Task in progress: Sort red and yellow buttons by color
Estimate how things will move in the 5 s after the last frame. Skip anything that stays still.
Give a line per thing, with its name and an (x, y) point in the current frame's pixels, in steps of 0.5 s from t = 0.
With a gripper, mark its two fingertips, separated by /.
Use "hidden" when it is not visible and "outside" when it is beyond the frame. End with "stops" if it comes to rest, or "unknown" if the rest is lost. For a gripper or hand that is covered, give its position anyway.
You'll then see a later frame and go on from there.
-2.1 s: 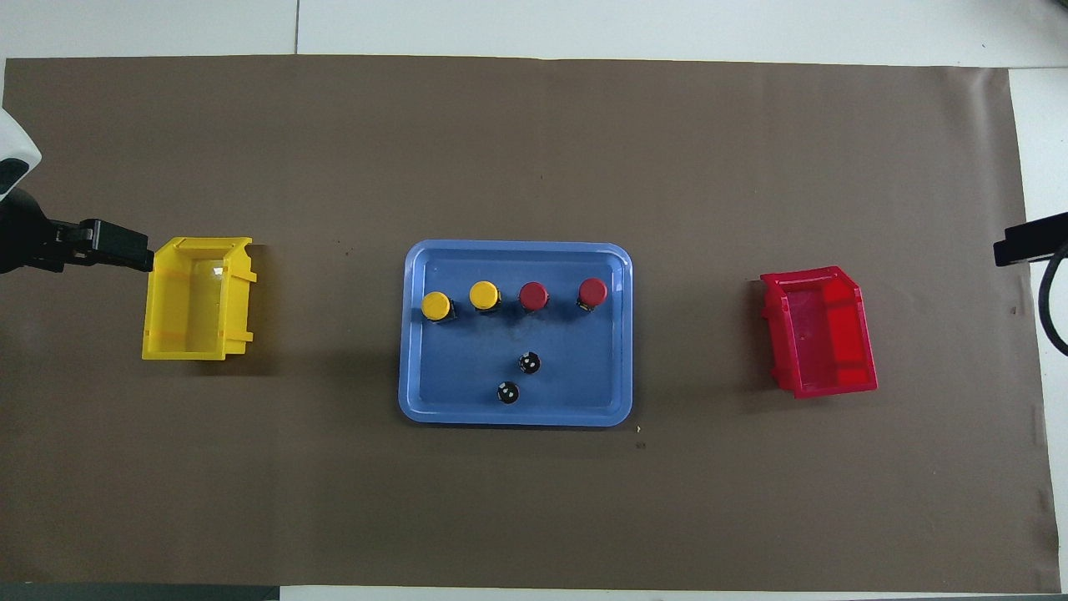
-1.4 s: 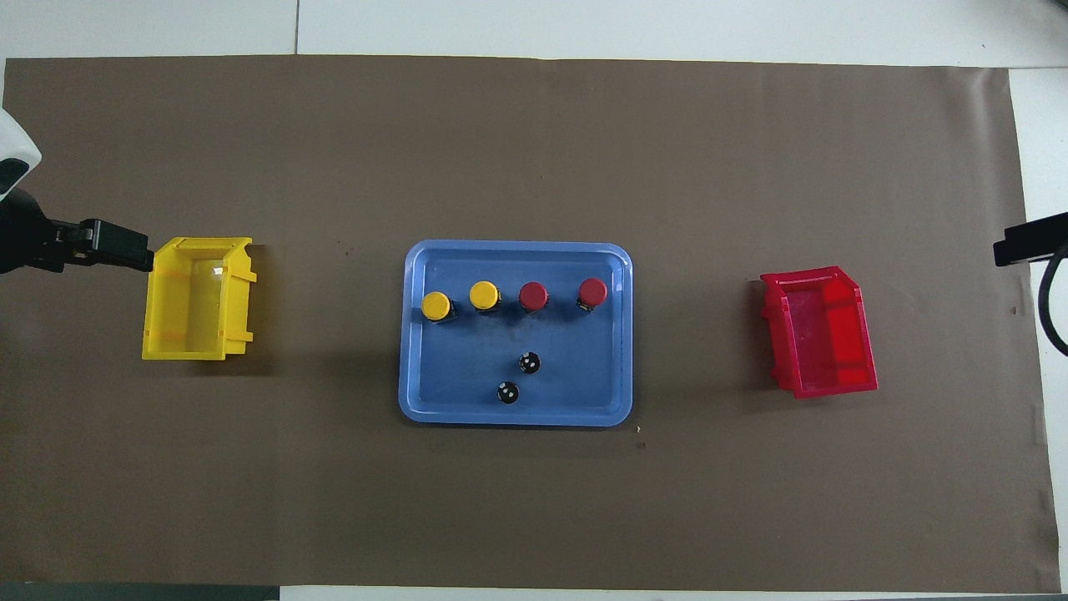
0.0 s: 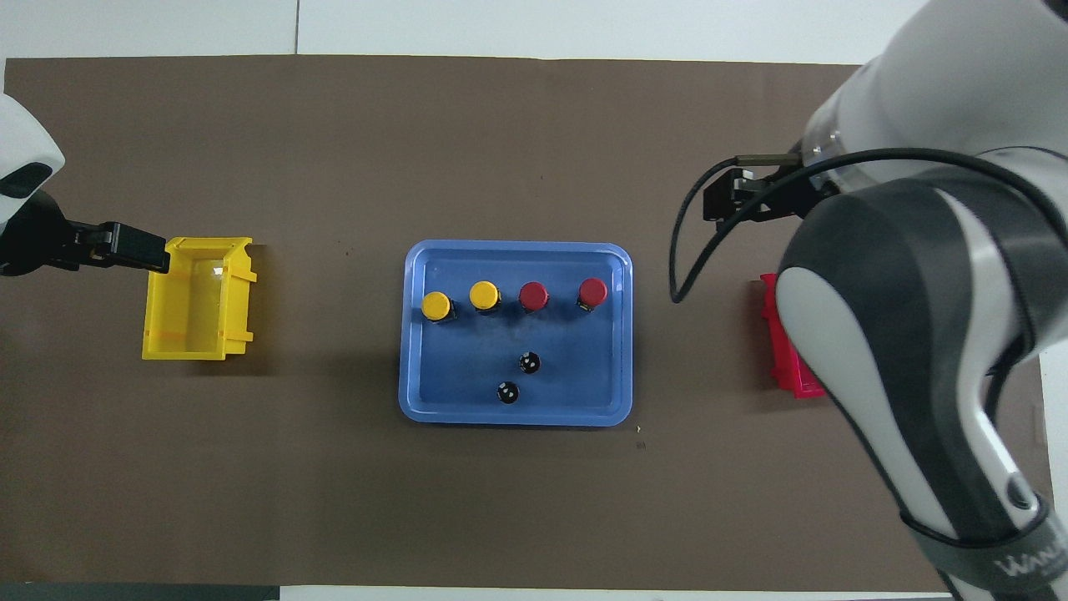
robot's left gripper: (161, 261)/(75, 259) (147, 259)/(61, 261) (145, 260)/(59, 262) (131, 257)/(46, 262) (133, 256)/(49, 262) (137, 257)/(53, 263) (253, 237)/(177, 255) (439, 276)/(385, 293) (450, 297)/(398, 306) (452, 295)/(400, 303) (450, 300)/(407, 307)
robot's right gripper: (824, 222)/(734, 220) (663, 247)/(592, 242) (641, 277)/(577, 272) (621, 286)/(567, 283) (617, 288)/(570, 286) (603, 289)/(574, 288) (640, 260)/(611, 258) (806, 274)/(773, 277) (864, 311)/(834, 316) (857, 321)/(830, 328) (850, 328)/(824, 335)

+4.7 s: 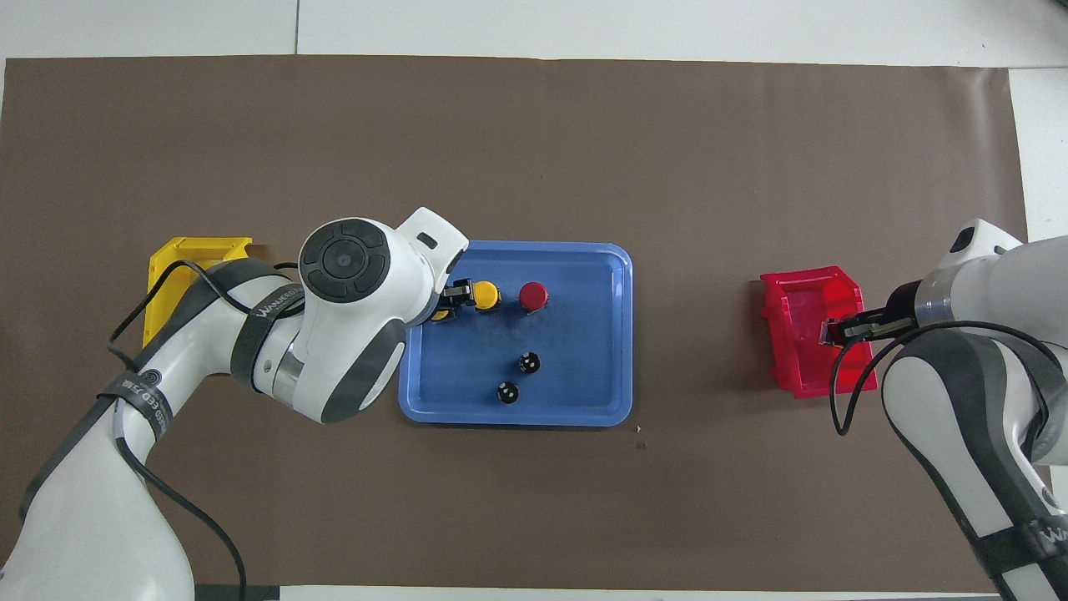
yellow button: (437, 307) (437, 307) (394, 309) (133, 284) (126, 298) (153, 310) (177, 318) (189, 322) stops
robot's left gripper: (453, 299)/(401, 306) (442, 301)/(416, 306) (404, 298)/(373, 304) (144, 271)/(107, 275) (125, 288)/(91, 287) (162, 308)/(132, 306) (182, 311)/(153, 310) (197, 318)/(169, 317) (201, 319)/(166, 318) (179, 314)/(137, 314) (80, 323)/outside
robot's right gripper: (861, 323)/(835, 330) (846, 333)/(820, 339) (841, 346)/(816, 353) (840, 352)/(815, 358) (843, 353)/(814, 360) (847, 350)/(813, 359) (854, 333)/(819, 342) (793, 283)/(745, 290) (670, 252)/(617, 251) (581, 273)/(531, 271) (565, 276)/(518, 278)

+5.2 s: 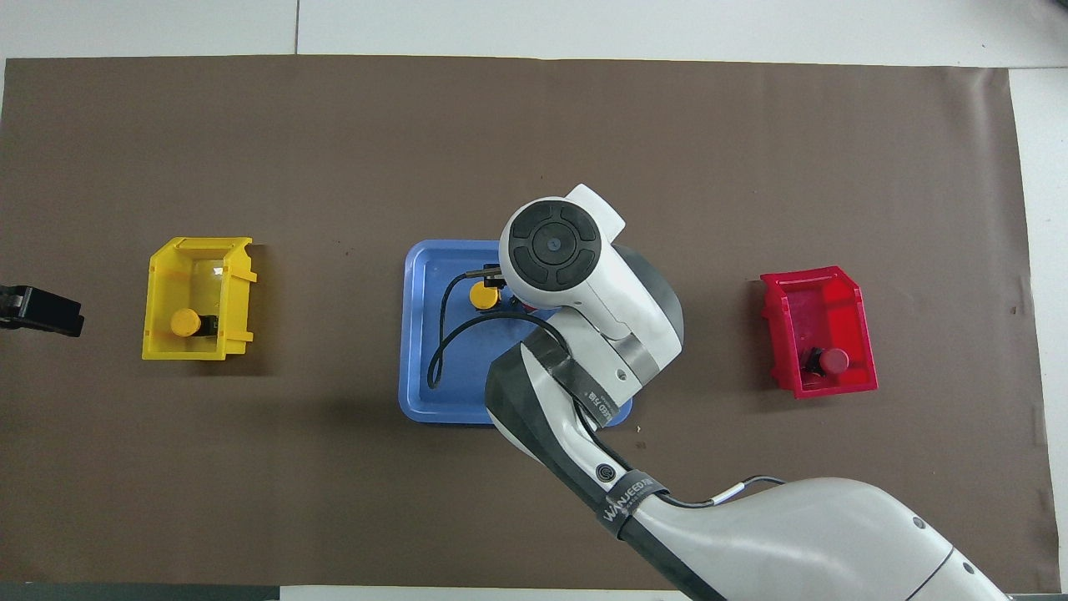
yellow button: (484, 296) (484, 296) (484, 296) (484, 296) (484, 296) hidden hidden hidden hidden (370, 266) (201, 241)
robot's left gripper: (69, 324)/outside (88, 308)/outside (91, 301)/(2, 297) (122, 286)/(35, 288) (382, 298)/(310, 307) (504, 304)/(444, 315) (511, 286)/(468, 294) (498, 284)/(472, 289) (493, 281)/(468, 289) (380, 251)/(348, 259) (210, 224)/(177, 234)
robot's right gripper: (565, 277)/(519, 279) (560, 284)/(515, 287) (556, 293)/(518, 296) (555, 282)/(527, 283) (736, 255)/(702, 259) (852, 271)/(819, 278) (840, 283)/(810, 289) (839, 294)/(810, 301) (829, 300)/(801, 306) (835, 298)/(796, 307) (848, 294)/(807, 304)

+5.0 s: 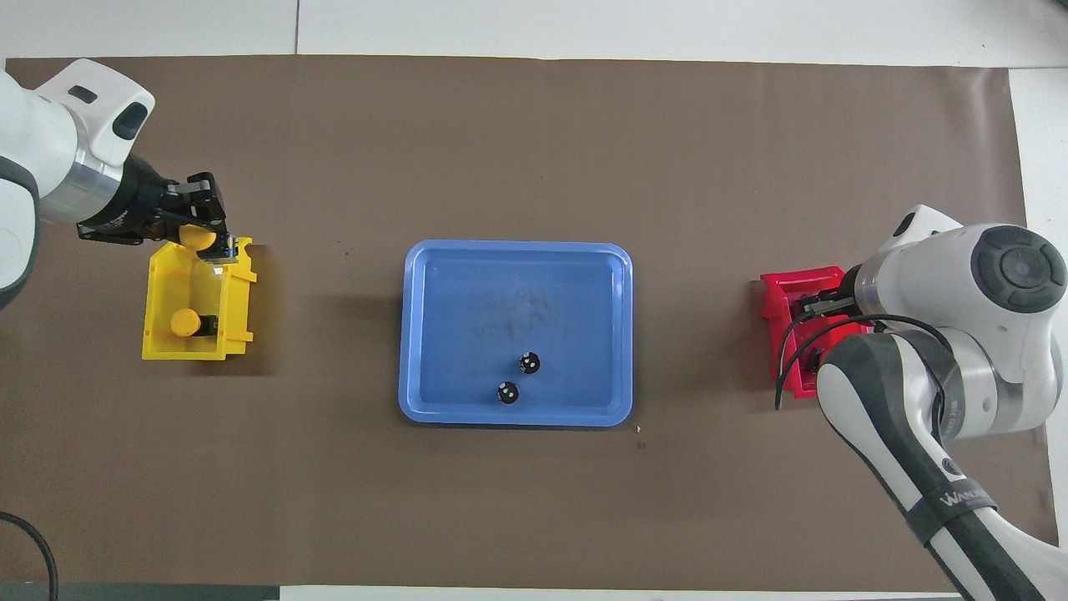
yellow button: (204, 240) (167, 257) (172, 264) (178, 268) (187, 272) stops
robot's left gripper: (215, 224)/(183, 234) (175, 242)/(144, 250) (181, 249)/(152, 257) (187, 253)/(159, 261) (193, 258)/(166, 267) (206, 258)/(180, 267) (206, 257)/(181, 265) (206, 257)/(180, 265) (207, 259)/(179, 268) (208, 260)/(177, 270) (197, 255)/(160, 266)
robot's right gripper: (846, 295)/(806, 304) (921, 263)/(847, 279) (1036, 254)/(936, 272) outside/(993, 260) outside/(985, 261) outside/(982, 261) stops

